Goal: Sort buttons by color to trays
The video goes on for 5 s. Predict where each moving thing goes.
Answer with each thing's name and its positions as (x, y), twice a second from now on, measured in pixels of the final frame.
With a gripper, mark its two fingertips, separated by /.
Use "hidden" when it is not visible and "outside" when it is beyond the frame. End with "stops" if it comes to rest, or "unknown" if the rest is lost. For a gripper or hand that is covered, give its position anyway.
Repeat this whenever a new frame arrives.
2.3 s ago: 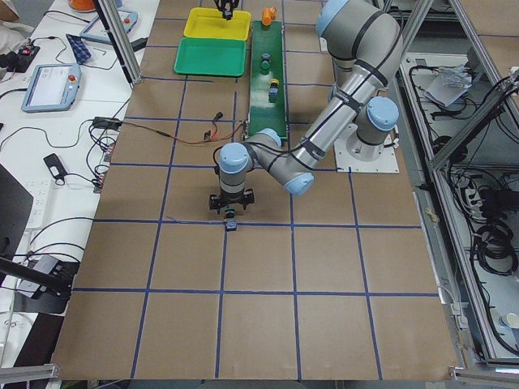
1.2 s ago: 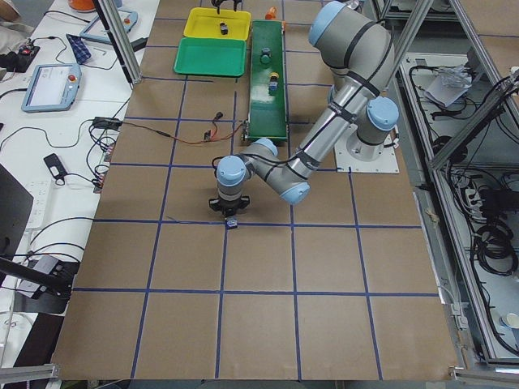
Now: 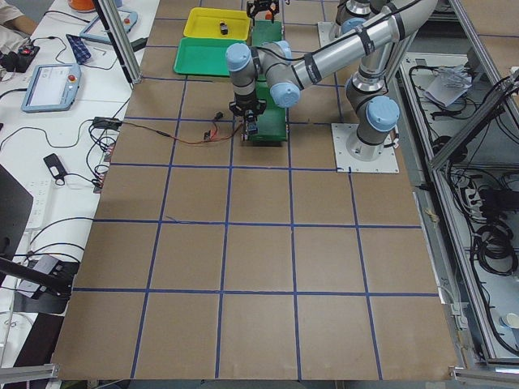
green push button: (251, 125) (256, 116) (262, 107) (265, 100) (265, 97) (265, 94) (265, 91) (265, 87) (265, 84) (265, 81) (265, 78)
green push button: hidden hidden hidden (264, 42) (262, 40) (245, 34) (224, 29) (219, 42) (216, 53) stops
yellow push button: hidden hidden hidden (273, 66) (273, 63) (272, 61) (272, 59) (272, 56) (272, 53) (272, 51) (272, 48)
robot's left gripper: (247, 121)/(256, 120) (259, 98)/(268, 97) (249, 90)/(267, 88) (243, 66)/(262, 61) (242, 52)/(262, 43) (231, 56)/(246, 44) (234, 58)/(244, 44) (242, 57)/(247, 40) (251, 54)/(250, 37) stops
robot's right gripper: (254, 27)/(271, 24) (255, 34)/(272, 32) (253, 39)/(269, 36) (253, 41)/(270, 38) (258, 43)/(267, 41) (245, 35)/(253, 34) (218, 36)/(226, 36) (213, 41)/(223, 41) (226, 29)/(243, 27) (253, 33)/(271, 30) (258, 42)/(275, 38)

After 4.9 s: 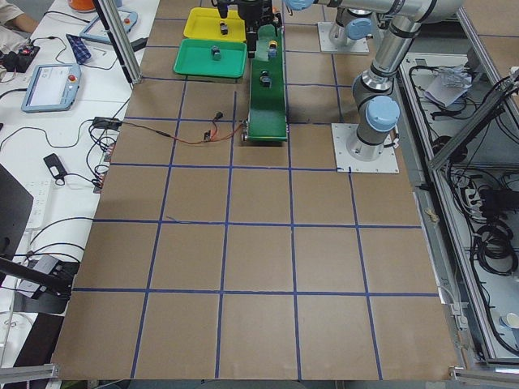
green push button: (265, 79) (265, 76) (265, 73) (265, 70) (265, 67) (265, 64) (265, 61) (265, 58) (265, 56) (265, 53) (265, 51)
yellow push button: (272, 49) (272, 46) (272, 44) (261, 35) (243, 23) (232, 18) (233, 24) stops
robot's right gripper: (258, 41)/(275, 37) (260, 46)/(277, 42) (264, 49)/(280, 44) (263, 45)/(270, 43) (236, 23)/(244, 22) (226, 20)/(234, 19) (223, 20)/(238, 16) (233, 20)/(250, 16) (249, 26)/(267, 23) (252, 37)/(270, 36) (256, 45)/(273, 43)

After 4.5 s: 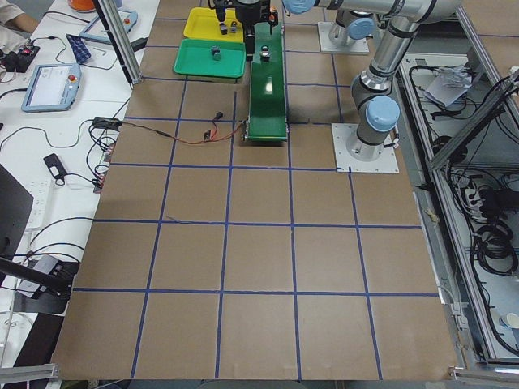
green push button: (265, 53) (265, 51) (265, 49) hidden hidden hidden (215, 45) stops
robot's right gripper: (252, 37)/(270, 35) (256, 45)/(273, 43) (260, 50)/(277, 46) (262, 51)/(274, 49) (250, 43)/(258, 41) (222, 39)/(230, 38) (212, 45)/(220, 44) (207, 38)/(224, 37) (217, 21)/(235, 19) (238, 4)/outside outside

